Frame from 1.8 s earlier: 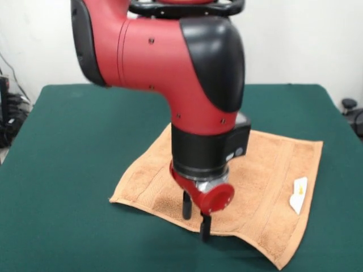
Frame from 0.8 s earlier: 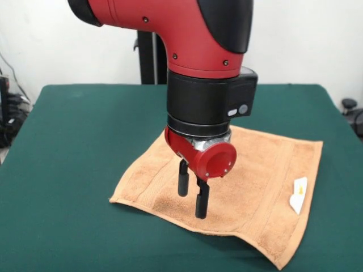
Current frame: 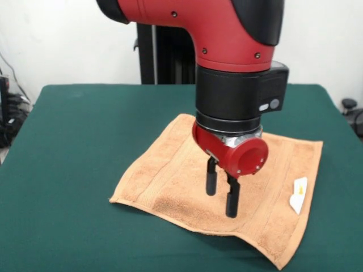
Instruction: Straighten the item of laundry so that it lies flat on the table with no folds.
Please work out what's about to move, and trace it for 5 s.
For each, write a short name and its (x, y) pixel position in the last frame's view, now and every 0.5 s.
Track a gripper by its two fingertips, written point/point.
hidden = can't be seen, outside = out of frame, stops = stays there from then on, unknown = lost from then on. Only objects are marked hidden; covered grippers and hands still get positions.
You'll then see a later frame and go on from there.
gripper: (228, 216)/(214, 199) (242, 216)/(226, 199) (230, 233)/(217, 216) (209, 247)/(199, 230) (212, 253)/(202, 236) (245, 249)/(231, 232) (267, 246)/(251, 229) (257, 244)/(242, 227) (246, 236)/(233, 220) (241, 229)/(229, 213) (239, 228)/(227, 213)

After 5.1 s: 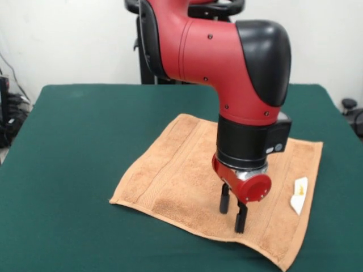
gripper: (237, 231)/(226, 215) (236, 236)/(225, 220) (236, 236)/(225, 221) (236, 236)/(225, 221) (236, 236)/(225, 221) (236, 236)/(225, 221) (236, 238)/(226, 222) (235, 238)/(226, 222) (236, 237)/(226, 221) (247, 224)/(236, 209) (253, 212)/(242, 196)

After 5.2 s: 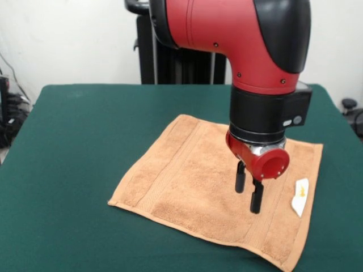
gripper: (253, 212)/(242, 196) (249, 215)/(239, 199) (250, 218)/(240, 202) (264, 221)/(253, 205) (265, 225)/(253, 209) (263, 226)/(252, 210) (244, 223)/(235, 206) (231, 210)/(223, 193) (237, 207)/(228, 191) stops

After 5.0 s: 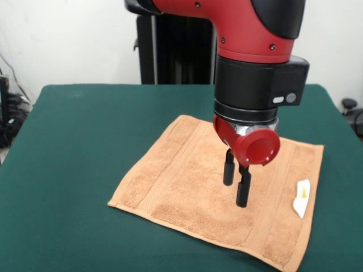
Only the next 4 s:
gripper: (239, 206)/(229, 189) (230, 195)/(220, 179) (153, 171)/(149, 156) (101, 154)/(97, 139) (64, 140)/(55, 128) (49, 136)/(39, 124) (59, 143)/(47, 131) (67, 147)/(53, 135) (66, 145)/(51, 133)

